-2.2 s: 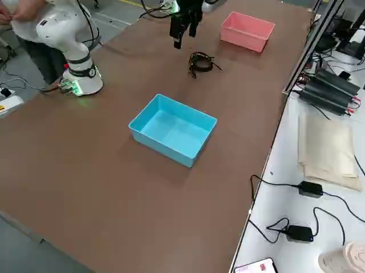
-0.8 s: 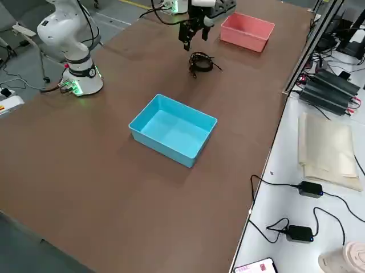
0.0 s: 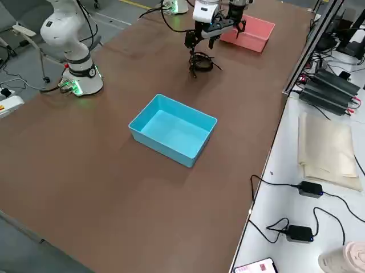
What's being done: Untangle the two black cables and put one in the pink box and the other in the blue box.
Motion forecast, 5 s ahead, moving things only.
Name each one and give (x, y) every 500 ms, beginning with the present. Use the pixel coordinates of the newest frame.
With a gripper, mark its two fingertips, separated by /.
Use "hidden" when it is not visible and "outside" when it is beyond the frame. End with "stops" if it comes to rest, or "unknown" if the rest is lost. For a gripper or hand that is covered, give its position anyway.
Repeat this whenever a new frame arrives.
black cable with plug: (196, 64) (196, 64) (196, 64) (196, 64) (196, 64) (196, 63) (197, 57) (200, 49) (200, 44) (200, 39) (200, 36)
coiled black cable: (204, 63) (204, 63) (204, 63) (204, 63) (204, 63) (204, 63) (206, 56) (210, 47) (211, 40) (212, 34) (212, 32)
robot's left gripper: (236, 38)/(222, 35) (221, 55)/(208, 53) (223, 59)/(211, 57) (218, 63)/(207, 62) (216, 65)/(209, 64) (214, 65)/(212, 65) (220, 59)/(218, 59) (223, 50)/(220, 49) (220, 42)/(218, 42) (221, 37)/(219, 36) (223, 35)/(220, 34)
robot's right gripper: (192, 53)/(209, 48) (190, 57)/(206, 53) (188, 59)/(204, 55) (188, 57)/(204, 53) (188, 58)/(203, 54) (188, 58)/(203, 54) (188, 55)/(204, 52) (190, 48)/(206, 46) (191, 46)/(207, 44) (191, 48)/(206, 46) (192, 47)/(204, 46)

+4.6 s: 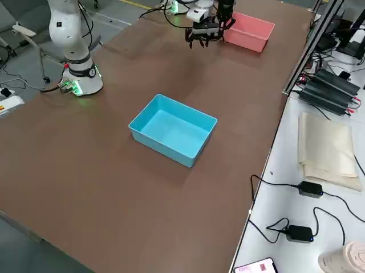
black cable with plug: (200, 38) (200, 36) (201, 34) (201, 32) (202, 31) (199, 37) (191, 55) (187, 75) (183, 95) (179, 113) (179, 121)
coiled black cable: (212, 32) (212, 32) (212, 32) (212, 31) (216, 31) (221, 31) (229, 29) (237, 30) (245, 31) (251, 31) (251, 31)
robot's left gripper: (222, 36)/(219, 36) (222, 35)/(220, 34) (222, 35)/(220, 34) (222, 35)/(219, 34) (223, 34)/(221, 34) (234, 34)/(231, 34) (243, 31)/(241, 30) (258, 15)/(256, 14) (257, 22)/(254, 21) (263, 20)/(253, 16) outside
robot's right gripper: (191, 48)/(206, 46) (192, 47)/(203, 46) (194, 45)/(199, 45) (196, 42)/(197, 42) (195, 38)/(197, 38) (194, 44)/(195, 44) (183, 66)/(184, 66) (181, 94)/(183, 94) (184, 114)/(185, 113) (182, 125)/(183, 124) (185, 131)/(186, 131)

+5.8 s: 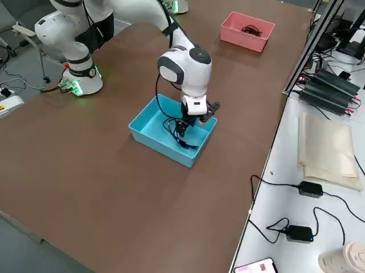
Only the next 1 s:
robot's right gripper: (183, 133)/(192, 124) (180, 109)/(193, 97) (177, 62)/(191, 52)

